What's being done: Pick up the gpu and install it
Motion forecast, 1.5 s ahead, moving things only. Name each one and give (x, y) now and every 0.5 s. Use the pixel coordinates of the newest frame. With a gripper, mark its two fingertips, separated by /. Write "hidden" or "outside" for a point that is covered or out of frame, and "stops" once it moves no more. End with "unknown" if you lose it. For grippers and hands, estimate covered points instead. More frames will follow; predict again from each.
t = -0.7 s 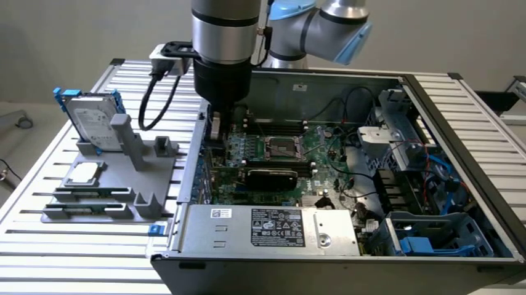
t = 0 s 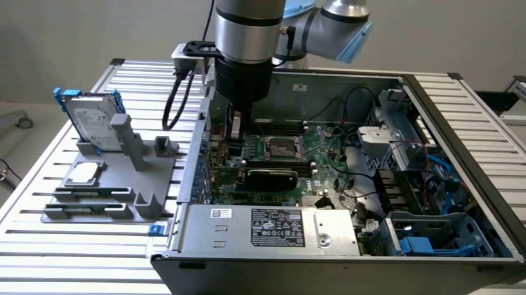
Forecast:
gripper: (236, 153)/(236, 153) (249, 153)/(249, 153) stops

